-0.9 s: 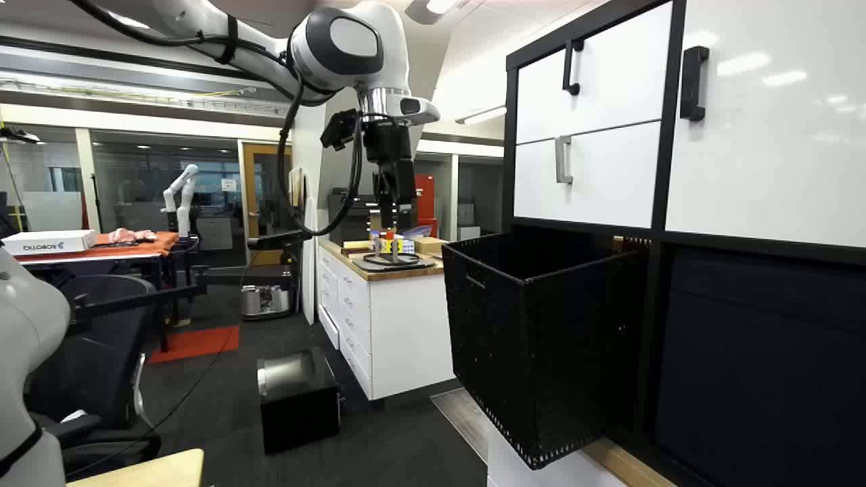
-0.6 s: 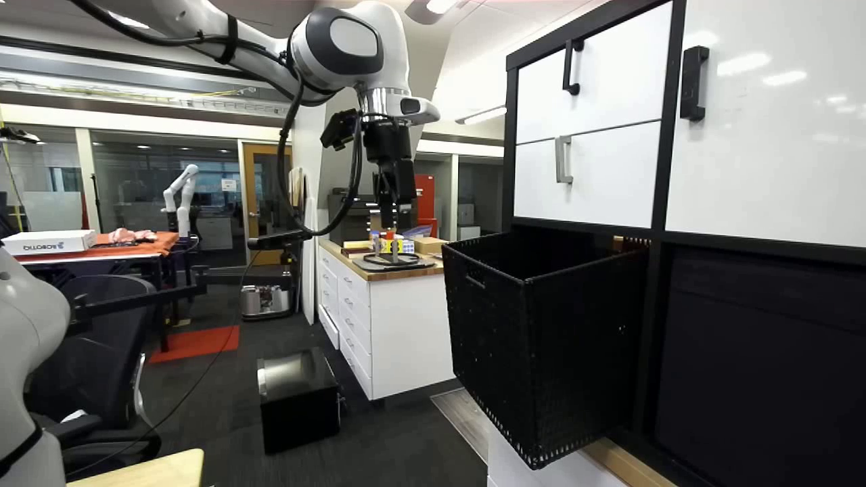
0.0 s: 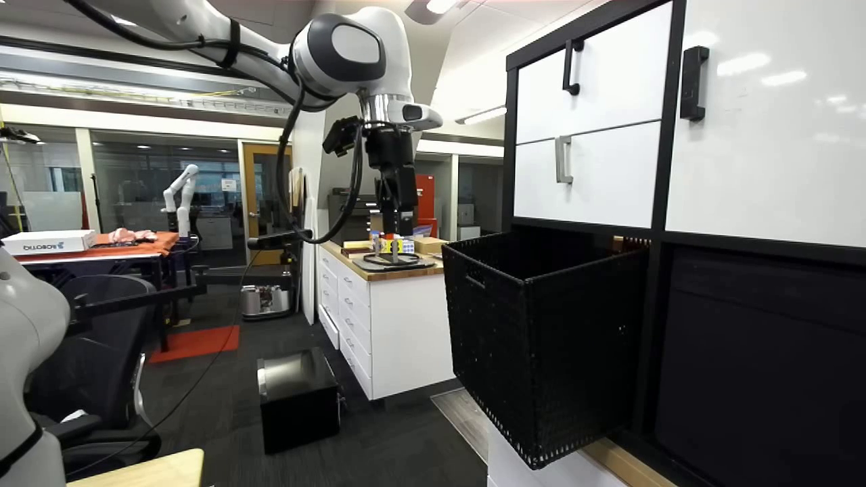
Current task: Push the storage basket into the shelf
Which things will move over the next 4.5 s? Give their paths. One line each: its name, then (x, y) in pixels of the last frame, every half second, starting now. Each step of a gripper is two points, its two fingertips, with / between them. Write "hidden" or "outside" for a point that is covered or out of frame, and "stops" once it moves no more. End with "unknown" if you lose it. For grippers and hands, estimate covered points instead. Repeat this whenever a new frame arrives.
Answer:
black woven storage basket: (552, 335) (552, 335) (552, 335) (552, 335) (554, 335) (571, 330) (587, 325) (597, 321) stops
robot gripper: (406, 235)/(390, 233) (411, 270)/(397, 263) (424, 299)/(410, 287) (449, 308)/(433, 298) (486, 316)/(466, 309) (522, 312)/(501, 305) (549, 308)/(526, 301) (566, 306)/(542, 299) (542, 300)/(520, 295) (525, 296)/(503, 292)

